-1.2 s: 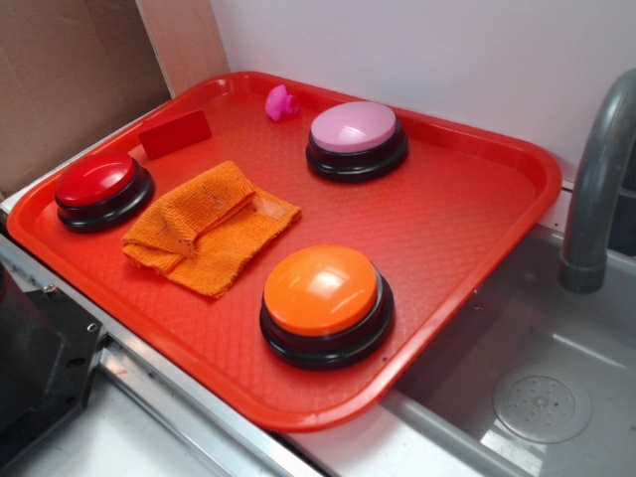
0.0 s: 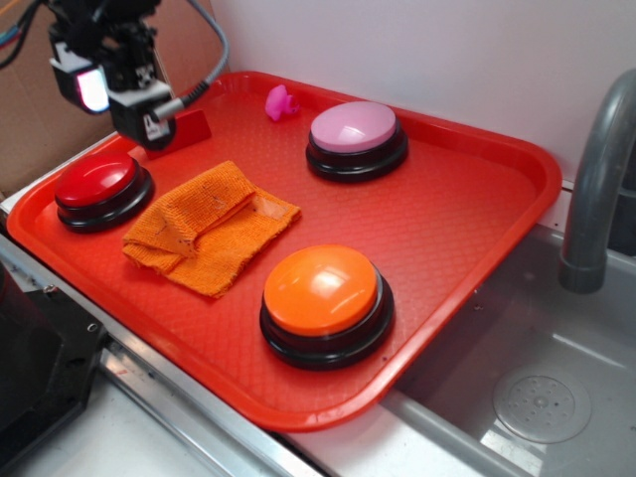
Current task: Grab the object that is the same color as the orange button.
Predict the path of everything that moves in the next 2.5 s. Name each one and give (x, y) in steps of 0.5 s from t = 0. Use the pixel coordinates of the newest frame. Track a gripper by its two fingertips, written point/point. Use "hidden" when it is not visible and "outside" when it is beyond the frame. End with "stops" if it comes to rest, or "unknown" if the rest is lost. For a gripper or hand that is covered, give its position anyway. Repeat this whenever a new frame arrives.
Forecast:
orange cloth: (208, 230) (208, 230) (208, 231) (205, 232) (146, 128) (88, 25)
robot's right gripper: (101, 112)/(151, 138) (157, 147)/(200, 173) (174, 202)/(215, 229) (185, 223)/(211, 242) (148, 130)/(163, 140) outside

